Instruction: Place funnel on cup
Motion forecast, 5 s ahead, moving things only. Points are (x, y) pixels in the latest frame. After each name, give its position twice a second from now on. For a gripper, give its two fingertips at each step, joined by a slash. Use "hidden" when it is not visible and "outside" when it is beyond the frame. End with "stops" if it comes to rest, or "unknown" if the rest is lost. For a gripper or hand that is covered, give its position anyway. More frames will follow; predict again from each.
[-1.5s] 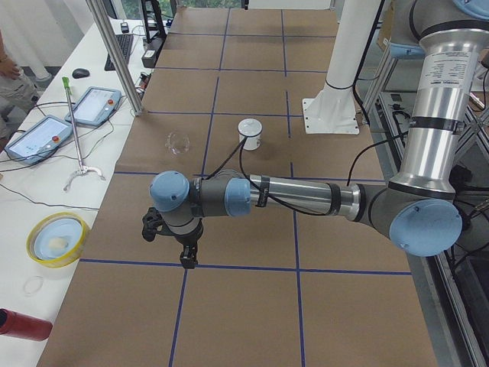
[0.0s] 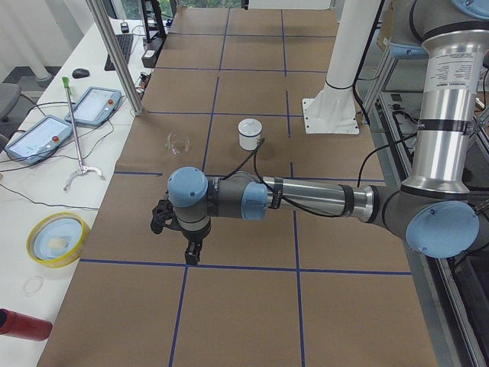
robot's left gripper: (196, 259)/(204, 231) (193, 246)/(202, 219) (206, 192)/(207, 170) (228, 148)/(225, 128) (247, 127)/(242, 109) (263, 116)/(255, 102) (261, 116)/(253, 104) (255, 122)/(249, 110) (252, 126)/(248, 116) stops

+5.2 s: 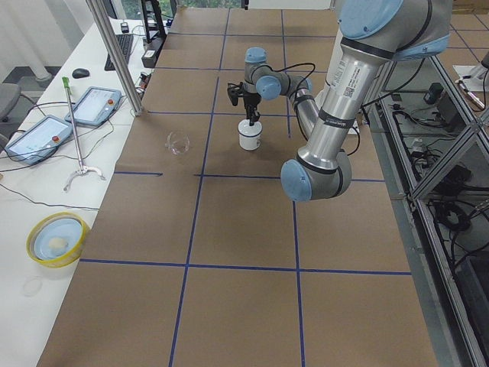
white round lid: (250, 126) (250, 125) (247, 131) (244, 143) (240, 154) (245, 158) (253, 161) (258, 164) stops
robot's left gripper: (252, 126)/(249, 120) (252, 125)/(250, 120) (247, 116)/(245, 111) (236, 114)/(234, 108) (241, 149)/(239, 143) (250, 163)/(247, 157) (261, 163)/(258, 157) (259, 162)/(257, 156) (257, 162)/(250, 147) (231, 151)/(221, 135) (200, 143)/(187, 128)

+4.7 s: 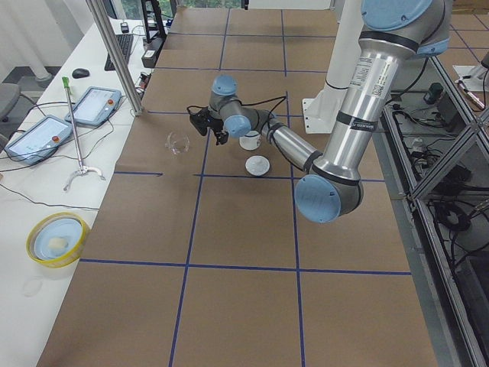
clear glass funnel: (178, 143) (178, 143) (178, 143) (178, 142) (178, 139) (184, 133) (202, 119) (227, 114) (256, 113) (256, 116) (253, 120)
robot's left gripper: (219, 145)/(207, 130) (193, 142)/(179, 127) (182, 143)/(167, 130) (176, 143)/(163, 132) (172, 140)/(165, 134) (172, 122)/(171, 121) (191, 107)/(190, 106) (222, 109)/(221, 108) (249, 109)/(248, 108) (248, 109)/(248, 109) (243, 115)/(242, 114)

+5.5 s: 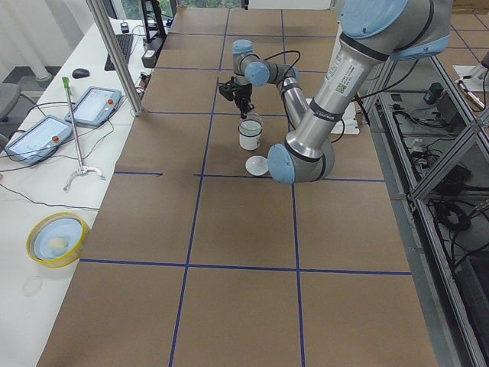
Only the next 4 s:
robot's left gripper: (245, 119)/(244, 119) (246, 120)/(246, 119) (245, 121)/(245, 121) (246, 122)/(245, 121) (239, 123)/(231, 113) (204, 139)/(202, 123) (189, 190)/(195, 169) (206, 251)/(212, 224) (219, 263)/(224, 234)

